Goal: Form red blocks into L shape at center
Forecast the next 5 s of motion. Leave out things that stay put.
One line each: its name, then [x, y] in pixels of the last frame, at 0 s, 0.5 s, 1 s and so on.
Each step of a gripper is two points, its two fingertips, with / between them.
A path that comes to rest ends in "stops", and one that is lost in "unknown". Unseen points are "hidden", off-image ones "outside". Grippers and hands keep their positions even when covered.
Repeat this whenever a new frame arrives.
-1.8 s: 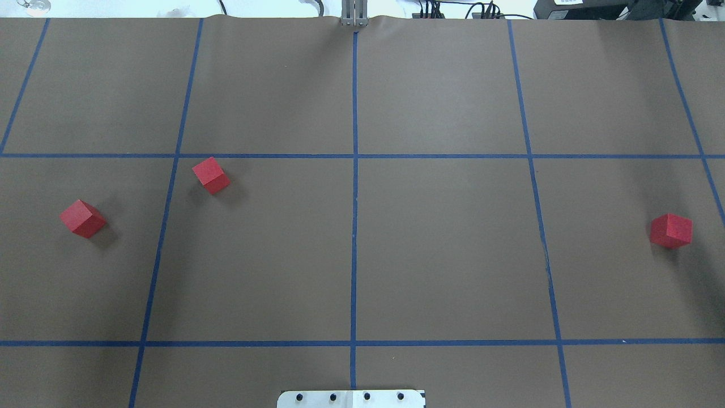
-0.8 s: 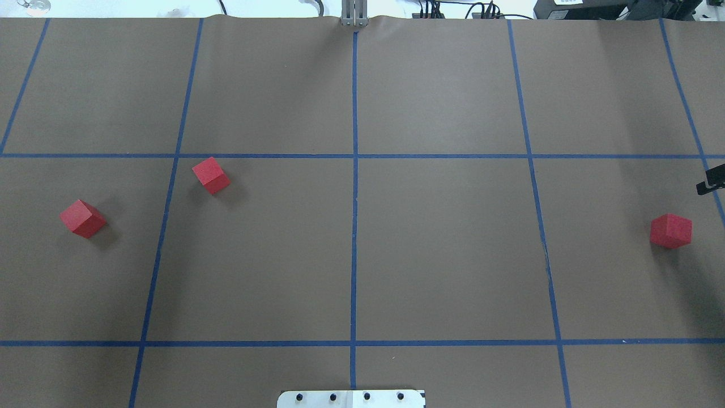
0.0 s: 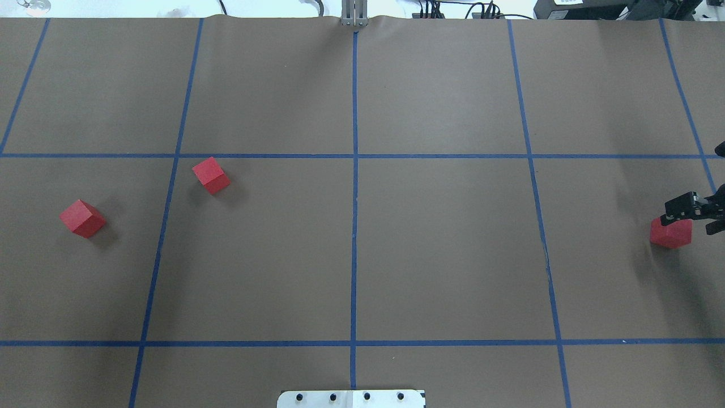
red cube: [671, 231] [671, 231] [648, 214] [570, 189] [463, 176] [388, 172] [361, 185] [352, 195] stops
robot's left gripper: outside outside outside outside outside outside outside outside outside outside outside/[27, 149]
robot's right gripper: [666, 222]/[709, 230] [658, 232]/[699, 239] [652, 231]/[675, 234] [564, 187]/[587, 190] [446, 182]/[469, 186] [376, 174]/[399, 177] [348, 191]/[372, 194] [342, 201]/[365, 204] [339, 203]/[363, 205] [333, 197]/[374, 198] [381, 163]/[422, 168]

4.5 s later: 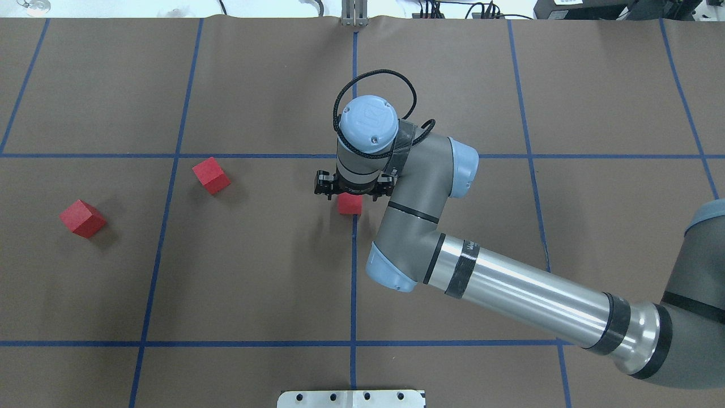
red cube: [211, 176] [211, 176] [211, 176] [211, 176] [211, 176] [211, 176] [210, 177] [234, 166] [281, 145] [319, 150] [339, 162]
robot's left gripper: outside outside/[37, 147] [107, 157]/[148, 142] [164, 173]/[203, 155] [193, 176]/[231, 157] [186, 181]/[224, 164] [192, 186]/[224, 171] [218, 177]/[239, 166] [274, 150]/[297, 143] [310, 152]/[333, 152] [331, 163]/[354, 164]
robot's right gripper: [334, 195]/[375, 197] [386, 161]/[427, 167] [460, 148]/[502, 155] [473, 152]/[514, 158] [474, 152]/[515, 159] [474, 152]/[515, 159] [473, 152]/[514, 158] [474, 149]/[515, 156] [508, 142]/[550, 149] [522, 141]/[564, 148] [520, 142]/[562, 149]

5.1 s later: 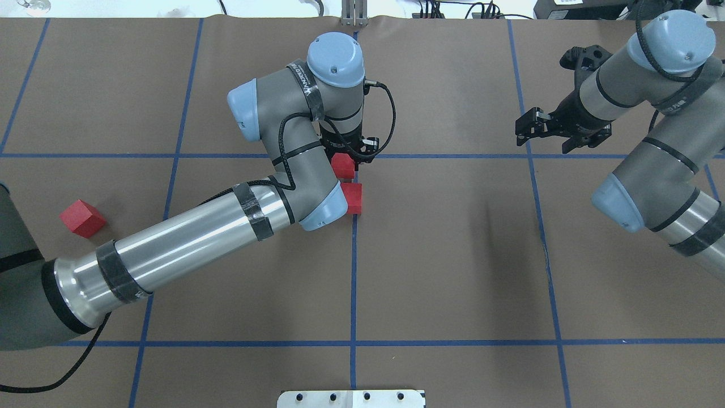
red cube: [342, 164] [348, 176] stops
robot's left gripper: [332, 165]/[355, 167] [337, 177]/[359, 180] [337, 178]/[360, 181] [338, 179]/[360, 181] [338, 180]/[361, 182] [339, 182]/[362, 184] [336, 184]/[365, 186] [332, 170]/[373, 172] [271, 154]/[316, 154] [101, 176]/[149, 180] [41, 206]/[90, 191]

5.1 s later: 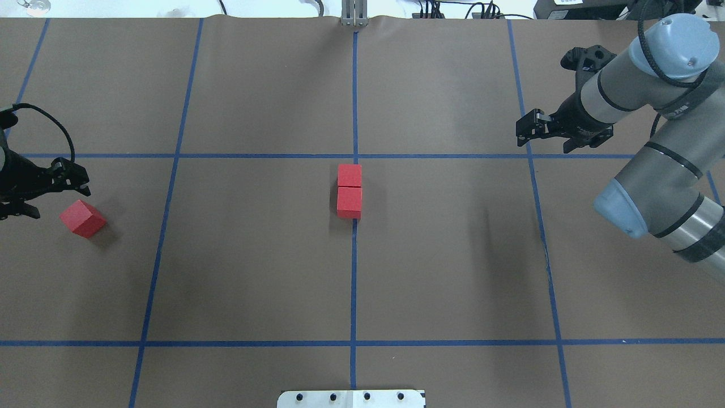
red cube: [83, 219] [83, 219] [83, 219] [83, 219] [84, 219] [104, 208] [154, 182] [228, 162] [285, 163] [308, 172] [313, 173]
robot's left gripper: [39, 212]/[87, 193] [39, 229]/[80, 205] [56, 222]/[94, 195] [58, 225]/[96, 199] [62, 230]/[97, 206] [88, 220]/[110, 204] [142, 189]/[158, 169] [231, 171]/[240, 150] [288, 176]/[293, 155] [305, 183]/[308, 163] [312, 184]/[314, 163]

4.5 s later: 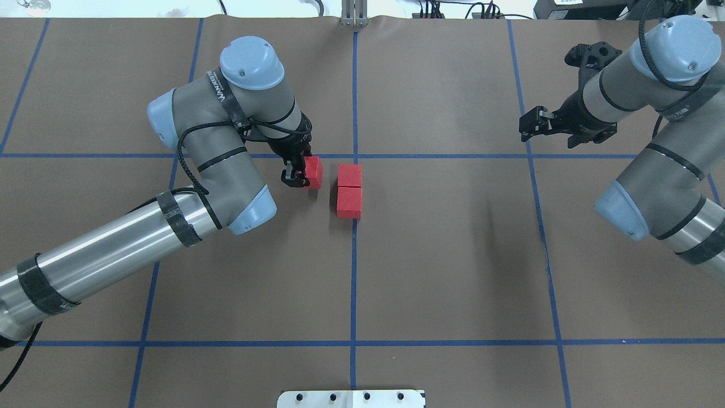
red cube: [309, 172] [314, 173] [318, 173] [322, 173] stops
robot's left gripper: [305, 183]/[309, 162] [312, 184]/[314, 163] [317, 185]/[318, 164] [318, 186]/[320, 165] stops

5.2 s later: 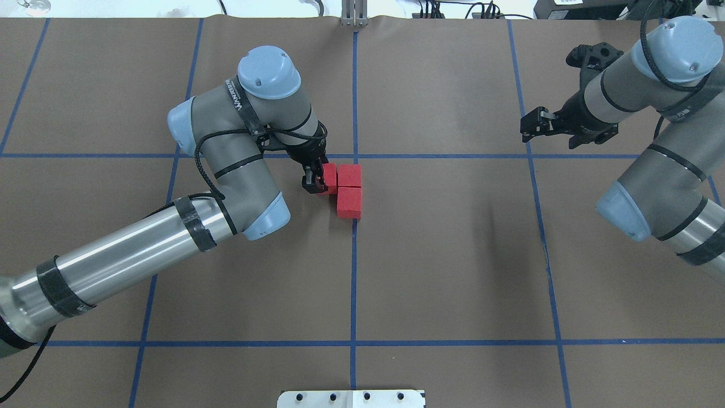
robot's left gripper: [324, 188]/[325, 167] [325, 196]/[326, 160] [322, 188]/[326, 151] [253, 186]/[270, 145] [94, 199]/[132, 166] outside outside outside outside outside outside
robot's right gripper: [526, 139]/[569, 144] [526, 138]/[569, 144] [525, 138]/[568, 144] [527, 136]/[570, 142] [560, 121]/[604, 127] [657, 111]/[702, 114] outside outside outside outside outside

